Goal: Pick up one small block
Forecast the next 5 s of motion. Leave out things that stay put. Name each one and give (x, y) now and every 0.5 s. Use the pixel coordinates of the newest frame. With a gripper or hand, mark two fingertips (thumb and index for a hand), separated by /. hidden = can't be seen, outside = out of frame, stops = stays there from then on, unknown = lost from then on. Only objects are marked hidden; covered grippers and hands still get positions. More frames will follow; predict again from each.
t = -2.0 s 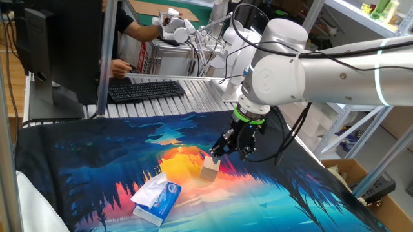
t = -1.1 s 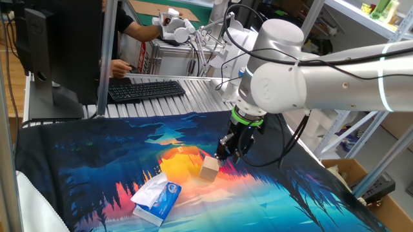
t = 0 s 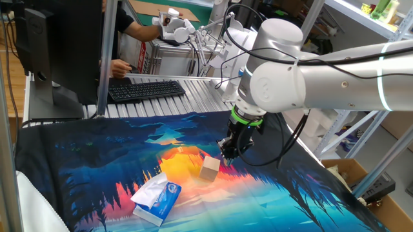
gripper: (227, 164)/(227, 164) (226, 162)/(226, 162) (227, 156)/(227, 156) (227, 153)/(227, 153) (224, 152)/(224, 152) (221, 150)/(221, 150) (220, 148)/(220, 148) (218, 150)/(218, 150) (216, 150)/(216, 150) (215, 152)/(215, 152) (213, 153)/(215, 153)

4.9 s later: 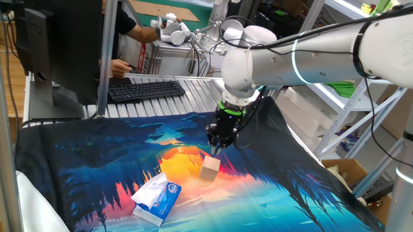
gripper: (214, 153)/(214, 153) (211, 153)/(217, 155) (205, 153)/(220, 157) (201, 150)/(226, 156) (201, 153)/(226, 159) (202, 156)/(227, 162) (204, 160)/(225, 165) (206, 162)/(225, 166) stops

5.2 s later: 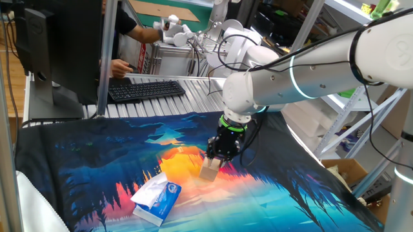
small wooden block: (210, 168) (206, 168) (205, 168) (205, 168) (205, 168) (205, 168) (204, 167) stops
hand of operator on the right: (166, 26)/(180, 22) (171, 18)/(184, 14) (175, 13)/(188, 9) (176, 10)/(189, 6) (176, 9)/(188, 5) (174, 8)/(187, 5) (174, 9)/(186, 5) (173, 9)/(185, 6) (171, 10)/(183, 6) (168, 9)/(180, 6) (164, 8)/(177, 5)

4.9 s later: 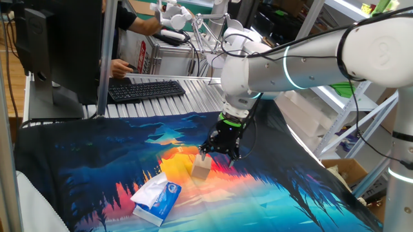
gripper: (203, 160)/(228, 166) (203, 160)/(228, 165) (203, 160)/(228, 166) (198, 162)/(223, 168) (195, 160)/(221, 167) (192, 162)/(217, 168) (192, 162)/(217, 169) (192, 163)/(217, 169) (194, 165)/(214, 169) (197, 167)/(211, 169) (201, 165)/(215, 167)

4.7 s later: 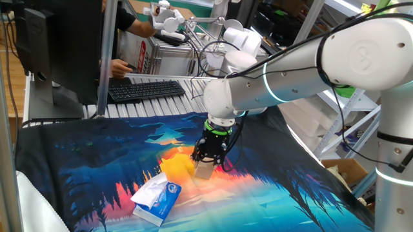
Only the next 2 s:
small wooden block: (205, 168) (209, 164) (216, 161) (222, 159) (226, 159)
hand of operator on the left: (128, 64)/(132, 70) (128, 64)/(132, 70) (130, 63)/(133, 67) (143, 63)/(148, 69) (161, 66)/(169, 73)
hand of operator on the right: (157, 11)/(171, 8) (159, 8)/(173, 5) (162, 6)/(175, 3) (165, 4)/(177, 1) (167, 3)/(179, 1)
gripper: (197, 167)/(211, 169) (202, 164)/(216, 166) (209, 160)/(224, 162) (214, 158)/(228, 160) (221, 157)/(235, 159)

